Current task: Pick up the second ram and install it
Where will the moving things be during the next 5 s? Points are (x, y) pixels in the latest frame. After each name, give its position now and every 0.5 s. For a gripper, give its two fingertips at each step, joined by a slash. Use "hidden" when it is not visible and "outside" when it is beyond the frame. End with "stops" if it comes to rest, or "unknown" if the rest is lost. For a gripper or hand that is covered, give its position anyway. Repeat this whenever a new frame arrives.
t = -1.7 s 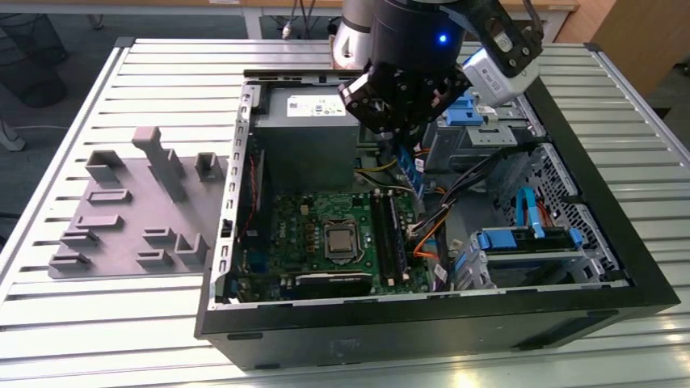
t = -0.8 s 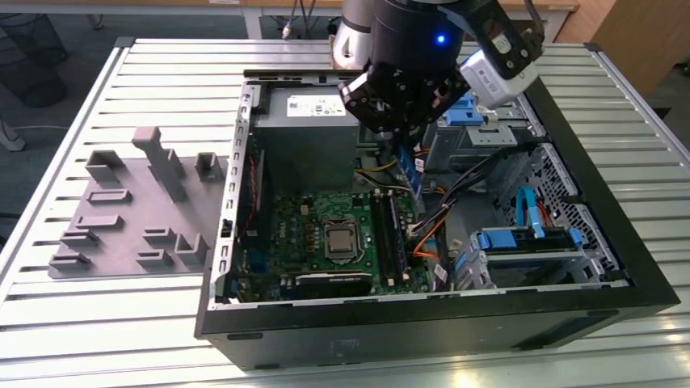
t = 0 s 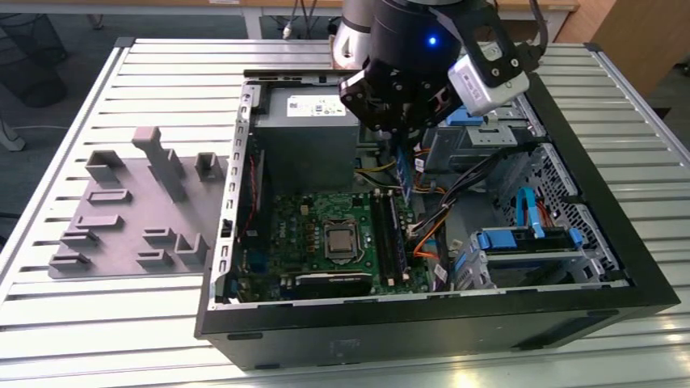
blue RAM stick: (404, 170) (403, 173) (402, 176) (401, 179) (400, 182) (399, 186) (398, 191) (397, 195) (397, 200) (396, 205) (395, 208)
gripper: (394, 151)/(391, 151) (395, 151)/(391, 152) (396, 154)/(393, 154) (394, 157)/(390, 157) (392, 160)/(389, 160) (391, 165)/(388, 165) (391, 170)/(388, 170) (391, 175)/(388, 175) (393, 179)/(390, 179) (392, 183)/(388, 183) (391, 187)/(387, 188)

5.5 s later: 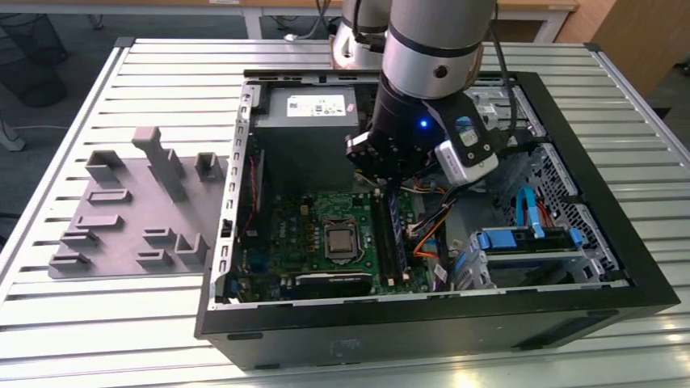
blue RAM stick: (395, 212) (393, 216) (392, 219) (391, 221) (390, 223) (390, 224) (389, 226) (389, 228) stops
gripper: (389, 192)/(386, 192) (388, 196)/(385, 196) (386, 200)/(383, 200) (385, 204)/(382, 204) (384, 207)/(381, 208) (383, 212)/(380, 212) (383, 212)/(380, 212) (383, 214)/(380, 214) (382, 216)/(380, 216) (382, 220)/(379, 220) (382, 222)/(379, 222)

